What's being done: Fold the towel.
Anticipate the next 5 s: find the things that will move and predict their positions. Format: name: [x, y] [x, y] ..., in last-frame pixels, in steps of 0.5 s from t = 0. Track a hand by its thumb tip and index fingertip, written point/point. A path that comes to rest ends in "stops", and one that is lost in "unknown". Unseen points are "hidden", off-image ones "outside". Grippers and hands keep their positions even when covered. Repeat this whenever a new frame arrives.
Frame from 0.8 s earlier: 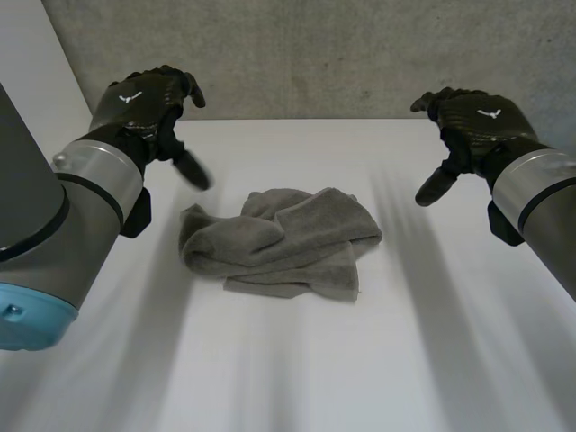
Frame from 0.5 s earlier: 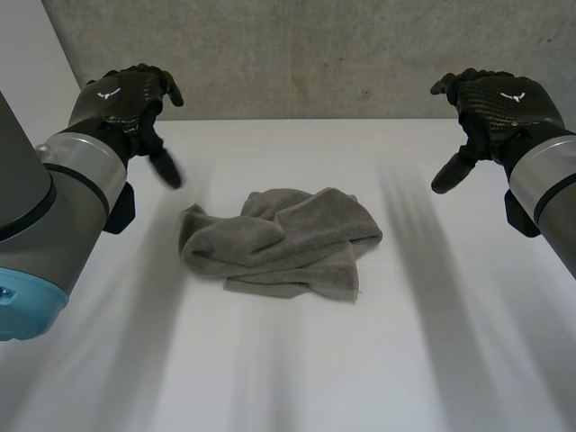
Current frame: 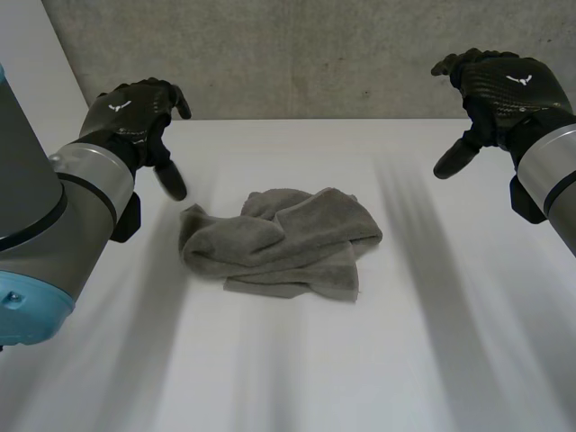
gray towel: [284, 243] [284, 243] [283, 243] [279, 242] [276, 241] [275, 235] [275, 231] [276, 238] [276, 241] stops
left hand: [180, 196]/[186, 116] [217, 234]/[220, 179] [228, 266]/[232, 222] [201, 288]/[210, 238] [173, 311]/[188, 254] [169, 296]/[181, 237] [184, 260]/[189, 202] [178, 272]/[197, 227] [163, 288]/[198, 257] [151, 302]/[178, 273] [121, 311]/[144, 273]
right hand: [439, 174]/[434, 73] [377, 207]/[365, 148] [349, 241]/[330, 206] [373, 275]/[343, 238] [396, 309]/[357, 270] [412, 304]/[373, 256] [423, 283]/[390, 231] [423, 298]/[392, 255] [423, 310]/[391, 268] [423, 311]/[390, 268] [423, 315]/[388, 273]

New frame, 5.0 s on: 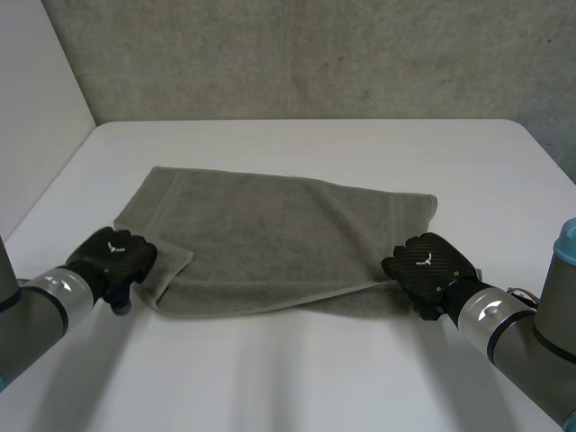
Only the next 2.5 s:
left hand: [121, 311]/[144, 273] [151, 291]/[175, 249] [173, 276]/[198, 233] [162, 280]/[186, 251] [136, 284]/[159, 256] [101, 301]/[121, 266]

